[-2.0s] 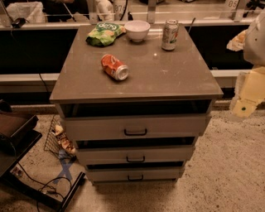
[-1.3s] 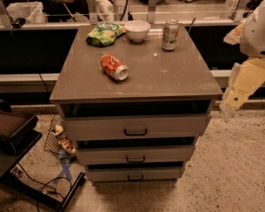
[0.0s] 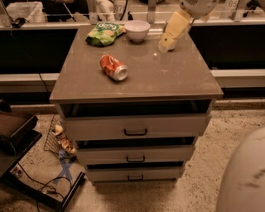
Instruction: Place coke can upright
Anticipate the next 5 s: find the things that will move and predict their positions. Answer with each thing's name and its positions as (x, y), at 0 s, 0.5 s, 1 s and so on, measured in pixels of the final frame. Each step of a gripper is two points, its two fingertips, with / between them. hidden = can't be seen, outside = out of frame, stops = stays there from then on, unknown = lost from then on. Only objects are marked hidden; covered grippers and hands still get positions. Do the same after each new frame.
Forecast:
robot gripper: (161, 51)/(205, 21) (154, 48)/(195, 21) (139, 49)/(178, 25) (121, 51)/(157, 31) (103, 54)/(137, 36) (98, 55)/(139, 40) (92, 59)/(135, 48) (94, 65)/(131, 55) (104, 70)/(124, 62) (103, 69)/(121, 61) (101, 69)/(119, 60)

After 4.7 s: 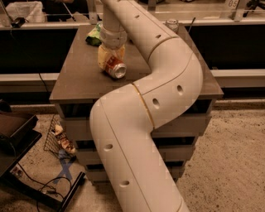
red coke can: (113, 65) (111, 65) (120, 56) (135, 43) (150, 31) (153, 41) (156, 51) (158, 54) (159, 43) (160, 31) (155, 18)
robot gripper: (103, 69)/(120, 60) (101, 69)/(118, 60) (109, 59)/(125, 51) (123, 45)/(136, 36) (136, 30)/(147, 22) (140, 40)/(151, 32) (144, 50)/(154, 42) (147, 52)/(157, 45) (148, 39)/(160, 34) (149, 26)/(162, 22) (143, 14)/(158, 11)

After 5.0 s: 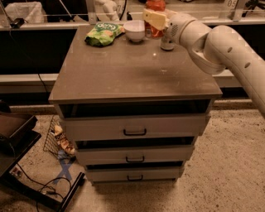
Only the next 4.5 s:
red coke can: (155, 18) (150, 23) (144, 29) (140, 35) (135, 42) (131, 47) (129, 49) (127, 53) (128, 53) (130, 53)
robot gripper: (143, 14)/(158, 11) (138, 18)/(154, 15) (133, 24)/(150, 20) (127, 31)/(146, 27) (123, 38)/(142, 33) (119, 43)/(139, 38) (117, 45)/(137, 41) (116, 48)/(136, 43) (116, 49)/(136, 44) (118, 48)/(138, 44)

